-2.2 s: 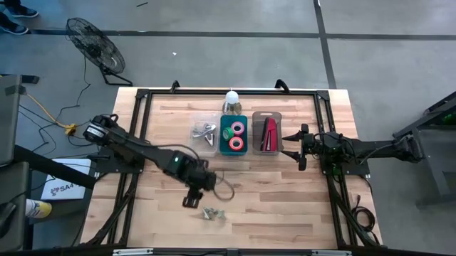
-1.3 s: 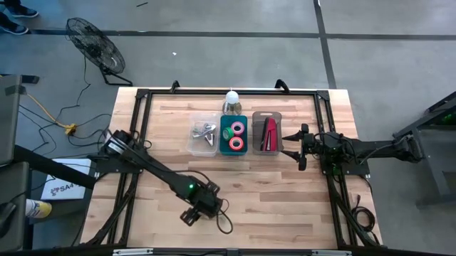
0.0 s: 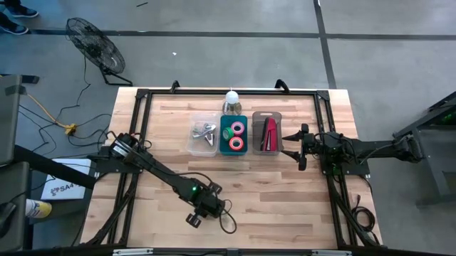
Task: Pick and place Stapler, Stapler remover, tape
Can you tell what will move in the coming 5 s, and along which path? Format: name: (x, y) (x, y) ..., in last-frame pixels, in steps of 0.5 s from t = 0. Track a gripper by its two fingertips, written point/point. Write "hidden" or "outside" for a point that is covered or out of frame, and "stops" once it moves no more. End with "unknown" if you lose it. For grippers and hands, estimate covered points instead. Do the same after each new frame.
robot's left gripper: (211, 208)/(209, 211) (205, 201)/(204, 205) (204, 185)/(203, 189) (205, 158)/(205, 162) (201, 135)/(203, 138) (198, 134)/(201, 136) (199, 139)/(203, 141) (198, 139)/(205, 141) (203, 135)/(209, 139) (213, 151)/(216, 158) (217, 174)/(218, 183)

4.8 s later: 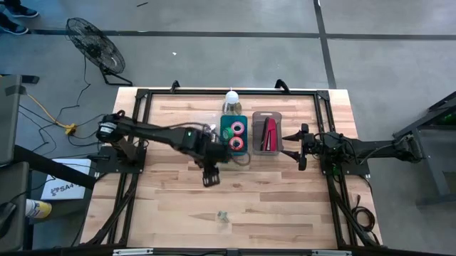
robot's left gripper: (214, 164)/(215, 173) (222, 179)/(220, 188) (230, 190)/(227, 199) (233, 213)/(223, 224) (235, 214)/(225, 223) (232, 213)/(222, 221) (228, 214)/(223, 219) (228, 213)/(224, 218) (231, 208)/(226, 213) (227, 200)/(224, 206) (228, 185)/(226, 191)

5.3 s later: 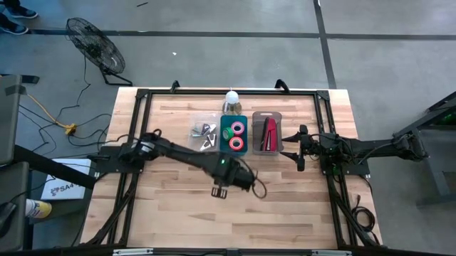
robot's left gripper: (226, 170)/(224, 176) (221, 138)/(222, 145) (212, 121)/(214, 126) (201, 125)/(204, 129) (199, 129)/(204, 131) (198, 130)/(204, 132) (197, 127)/(207, 133) (217, 118)/(225, 126) (235, 121)/(242, 131) (234, 128)/(238, 140) (208, 139)/(209, 150)

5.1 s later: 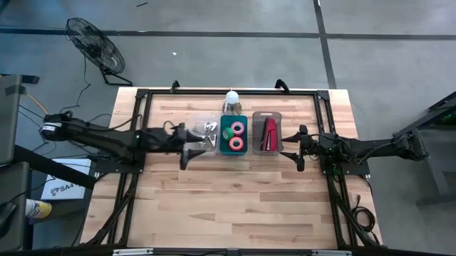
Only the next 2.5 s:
robot's left gripper: (206, 140)/(207, 151) (193, 145)/(193, 155) (189, 140)/(188, 151) (181, 140)/(181, 151) stops

